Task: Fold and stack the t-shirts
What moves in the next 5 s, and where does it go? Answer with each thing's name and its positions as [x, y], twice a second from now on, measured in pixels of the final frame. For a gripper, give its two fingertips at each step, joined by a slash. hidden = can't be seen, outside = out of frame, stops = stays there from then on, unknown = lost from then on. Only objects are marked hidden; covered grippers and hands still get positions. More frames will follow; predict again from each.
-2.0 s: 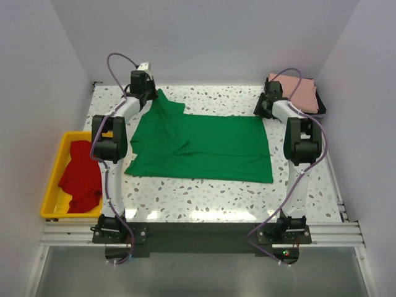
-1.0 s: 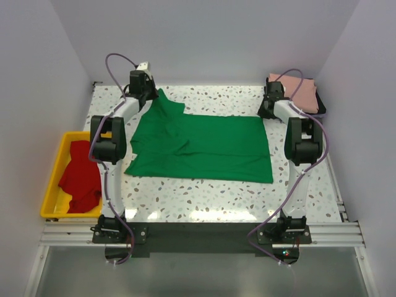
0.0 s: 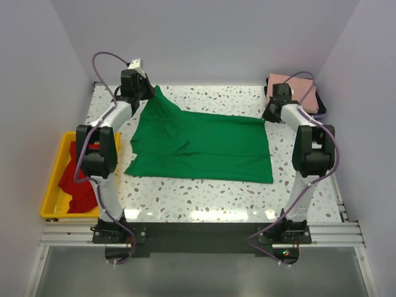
green t-shirt: [196, 144] [195, 146] [196, 149] [197, 150] [197, 150] [197, 150] [197, 150] [197, 150] [202, 155] stops
robot's left gripper: [154, 89]/[154, 89] [152, 98]/[152, 98] [152, 110]/[152, 110] [154, 112]/[154, 112] [154, 112]/[154, 112] [154, 112]/[154, 112] [154, 111]/[154, 111] [153, 111]/[153, 111] [150, 122]/[150, 122] [148, 126]/[148, 126] [146, 136]/[146, 136]
robot's right gripper: [267, 119]/[267, 119] [270, 130]/[270, 130] [267, 134]/[270, 135] [263, 134]/[267, 136] [260, 133]/[265, 136] [260, 133]/[264, 135] [262, 132]/[262, 132] [267, 130]/[267, 130] [273, 137]/[273, 137] [273, 144]/[273, 144] [273, 149]/[273, 149]

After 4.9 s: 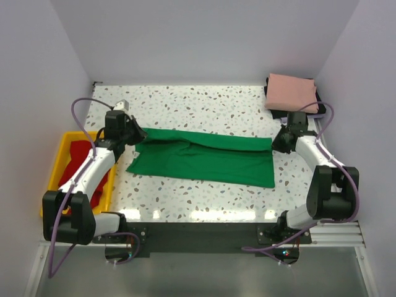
green t-shirt: [204, 158] [204, 158] [204, 158] [204, 160] [204, 160] [204, 160] [202, 160] [202, 156] [197, 147] [193, 146] [192, 146]
robot's left gripper: [146, 134]/[146, 134] [145, 146]/[145, 146] [144, 144]/[144, 144] [145, 165]/[146, 164] [146, 151]/[150, 149] [177, 144]/[179, 144] [182, 151]/[182, 151] [183, 143]/[184, 143] [186, 128]/[186, 128] [193, 117]/[198, 117] [191, 114]/[198, 113]
robot's right gripper: [273, 148]/[273, 148] [272, 156]/[272, 156] [274, 155]/[274, 155] [270, 162]/[274, 165] [259, 147]/[269, 151] [237, 146]/[246, 148] [238, 148]/[248, 150] [240, 157]/[251, 159] [212, 165]/[221, 168] [187, 168]/[199, 172] [199, 165]/[213, 166]

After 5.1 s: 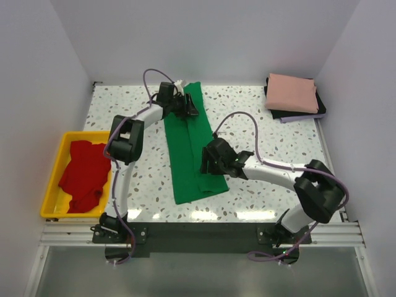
green t-shirt: [192, 146] [192, 147] [194, 148] [194, 148] [193, 148] [191, 148] [190, 148] [190, 148] [190, 148] [190, 149] [191, 154]
robot's left gripper: [191, 114]/[198, 113] [192, 114]/[199, 113] [192, 112]/[201, 111] [181, 91]/[189, 89] [164, 152]/[170, 149] [159, 180]/[164, 178] [156, 184]/[165, 181] [160, 200]/[167, 197] [165, 204]/[170, 201] [169, 205]/[171, 205] [172, 209]/[172, 209]
robot's right gripper: [201, 169]/[215, 169] [208, 183]/[221, 181] [214, 187]/[229, 185] [211, 180]/[216, 179] [205, 190]/[210, 188] [204, 196]/[208, 195] [194, 201]/[207, 196] [220, 194]/[231, 194] [219, 199]/[229, 198] [216, 197]/[222, 198] [220, 202]/[220, 202]

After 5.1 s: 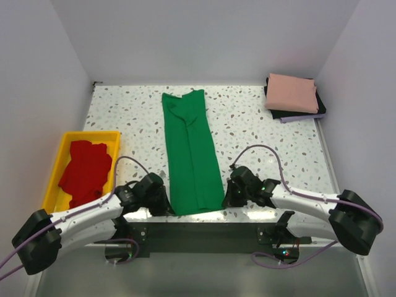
green t-shirt: [191, 156] [192, 152] [191, 141] [191, 134] [191, 131] [191, 129] stops
robot's left gripper: [174, 213]/[174, 213] [180, 201]/[180, 201] [181, 162]/[181, 162] [176, 142]/[176, 142] [173, 133]/[173, 133] [172, 131]/[172, 131] [169, 122]/[173, 120] [195, 123]/[195, 123] [190, 125]/[192, 124] [176, 126]/[178, 125] [171, 126]/[172, 125]
robot's right gripper: [223, 205]/[223, 205] [222, 197]/[222, 197] [205, 160]/[205, 160] [208, 136]/[208, 136] [208, 128]/[208, 128] [210, 123]/[212, 123] [215, 116]/[223, 118] [198, 121]/[203, 121] [202, 122]/[207, 122] stops

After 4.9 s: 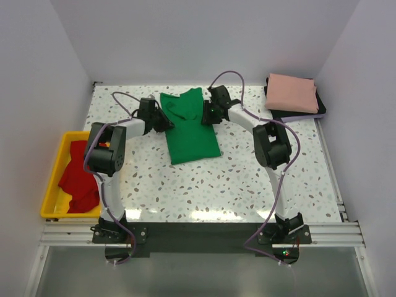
green t-shirt: [189, 127] [191, 130] [194, 149] [192, 161] [192, 161] [192, 161] [192, 161] [192, 161] [192, 161] [194, 164] [196, 165]
robot's left gripper: [172, 126]/[173, 125] [172, 130]/[173, 130] [173, 150]/[174, 149] [168, 157]/[170, 156] [183, 156]/[186, 155] [173, 185]/[177, 183] [165, 202]/[172, 198] [168, 202]/[174, 199] [170, 203]/[172, 201] [171, 205]/[171, 205] [171, 196]/[171, 196]
robot's right gripper: [203, 123]/[208, 123] [206, 128]/[212, 129] [212, 152]/[218, 152] [219, 164]/[227, 164] [218, 163]/[226, 163] [220, 190]/[228, 190] [219, 198]/[227, 200] [218, 196]/[225, 199] [219, 195]/[221, 196] [221, 197]/[221, 198] [225, 197]/[225, 197]

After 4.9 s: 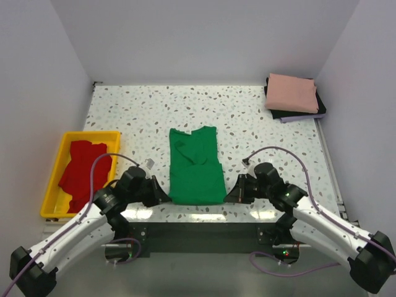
green t-shirt: [196, 168] [195, 158] [194, 148] [192, 141] [192, 141] [192, 141] [191, 136] [185, 132] stops
robot's left gripper: [170, 200]/[170, 200] [173, 184]/[173, 184] [175, 128]/[175, 128] [169, 122]/[176, 118] [180, 120]/[181, 119] [192, 131]/[192, 131] [183, 126]/[183, 126] [176, 120]/[179, 118] [199, 133]/[201, 132] [202, 145]/[203, 144] [202, 144]/[203, 143]
robot's right gripper: [225, 200]/[225, 200] [223, 184]/[224, 184] [212, 124]/[212, 124] [212, 119]/[219, 123] [207, 120]/[213, 122] [196, 132]/[199, 133] [209, 120]/[213, 122] [208, 122]/[216, 128] [208, 126]/[216, 132] [198, 127]/[207, 132] [201, 130]/[202, 130]

